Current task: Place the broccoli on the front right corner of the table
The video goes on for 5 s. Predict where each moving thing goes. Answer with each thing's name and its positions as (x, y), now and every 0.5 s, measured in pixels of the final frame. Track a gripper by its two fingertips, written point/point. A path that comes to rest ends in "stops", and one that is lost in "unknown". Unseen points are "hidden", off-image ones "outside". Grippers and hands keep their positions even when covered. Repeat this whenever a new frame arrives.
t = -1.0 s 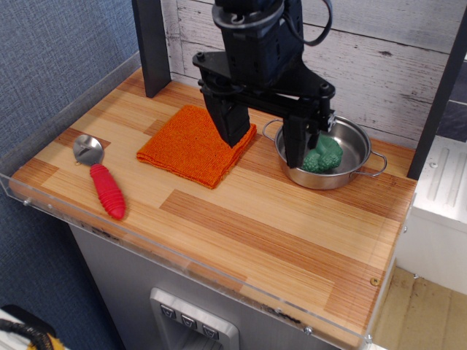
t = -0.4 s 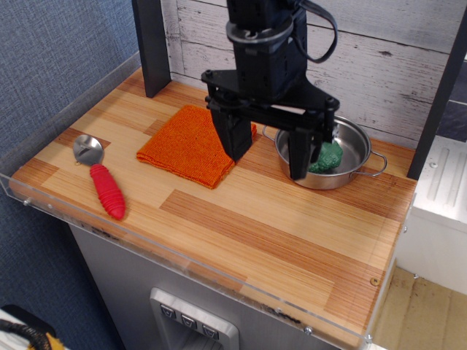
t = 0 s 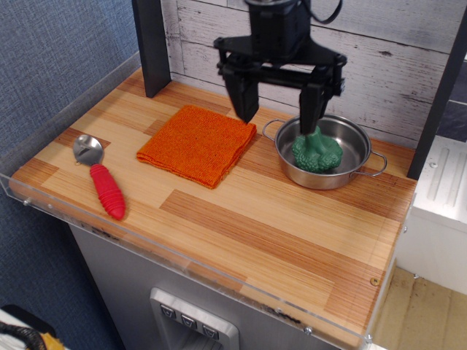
green toy broccoli: (317, 151) (317, 151) (317, 151) (317, 151) (316, 149) (308, 138) (297, 119) (298, 191) (292, 241) (291, 245) (292, 249)
black robot gripper: (247, 122)/(307, 134) (253, 113)/(308, 126) (269, 131)/(320, 144) (287, 143)/(324, 153) (300, 145)/(320, 150) (292, 134)/(314, 139) (279, 114)/(304, 119) (280, 188)/(308, 194) (274, 239)/(301, 246) (270, 239)/(302, 248) (258, 221)/(321, 236)

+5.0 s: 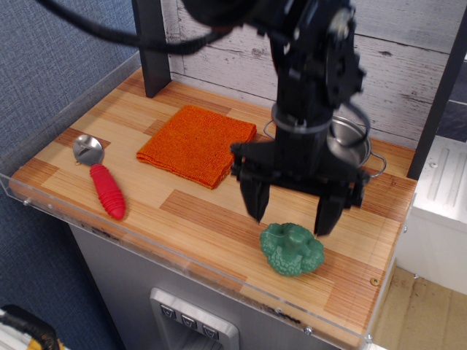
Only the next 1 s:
black robot gripper: (258, 221)/(321, 236) (225, 159)/(288, 171) (164, 102)/(221, 113)

